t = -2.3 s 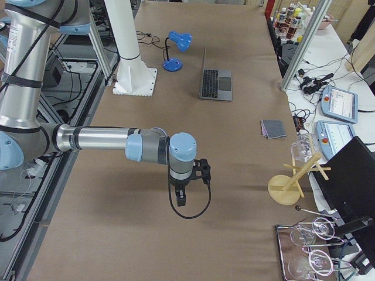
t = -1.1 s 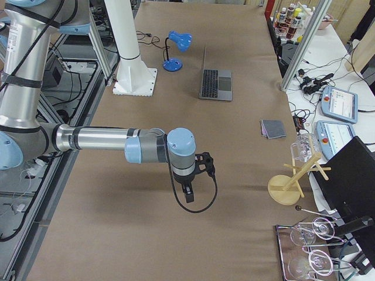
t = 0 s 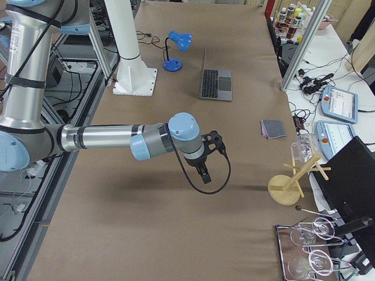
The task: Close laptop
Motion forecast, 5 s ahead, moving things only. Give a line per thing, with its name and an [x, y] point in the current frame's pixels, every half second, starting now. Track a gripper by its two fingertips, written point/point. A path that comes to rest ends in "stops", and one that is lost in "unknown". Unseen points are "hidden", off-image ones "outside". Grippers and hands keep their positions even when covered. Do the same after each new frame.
robot's left gripper: outside outside/[222, 0] [219, 8]/[215, 8] [214, 14]/[214, 14] [211, 21]/[211, 21] [207, 29]/[207, 29] [204, 38]/[204, 38] [201, 43]/[201, 43] stops
robot's right gripper: [198, 161]/[207, 179] [199, 136]/[205, 154] [194, 107]/[196, 124] [191, 98]/[190, 100] [188, 89]/[188, 89] [183, 72]/[183, 72] [181, 69]/[181, 69] [182, 68]/[182, 68] [190, 69]/[190, 69] [199, 69]/[199, 69] [205, 71]/[205, 71]

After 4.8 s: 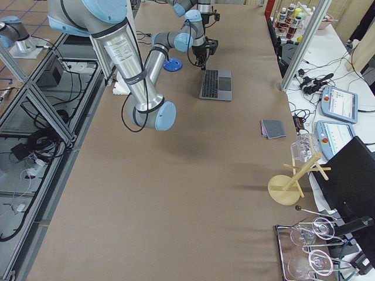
robot's left gripper: [201, 45]/[201, 45] [202, 47]/[202, 47] [206, 51]/[206, 51] [213, 54]/[213, 54] [222, 56]/[222, 56] [228, 61]/[228, 61] [230, 63]/[230, 63] [229, 65]/[229, 65] [229, 69]/[229, 69] [229, 68]/[229, 68] [230, 56]/[230, 59]
robot's right gripper: [204, 70]/[204, 70] [208, 71]/[208, 71] [212, 73]/[212, 73] [218, 75]/[218, 75] [221, 78]/[221, 78] [225, 81]/[225, 81] [229, 86]/[229, 86] [230, 90]/[230, 90] [230, 92]/[230, 92] [231, 89]/[231, 89] [235, 86]/[235, 86]

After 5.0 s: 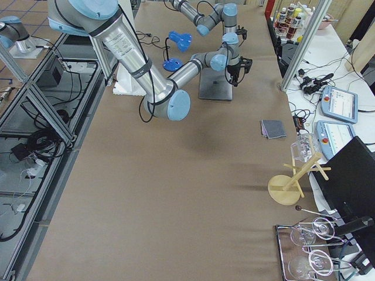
robot's left gripper: [230, 58]/[231, 60] [228, 29]/[226, 35] [225, 6]/[222, 12] outside outside outside outside outside outside stops
robot's right gripper: [235, 86]/[235, 86] [233, 85]/[232, 92] [221, 109]/[221, 123] [197, 149]/[199, 167] [174, 172]/[173, 192] [171, 178]/[168, 198] [169, 179]/[166, 200] [169, 176]/[166, 196] stops

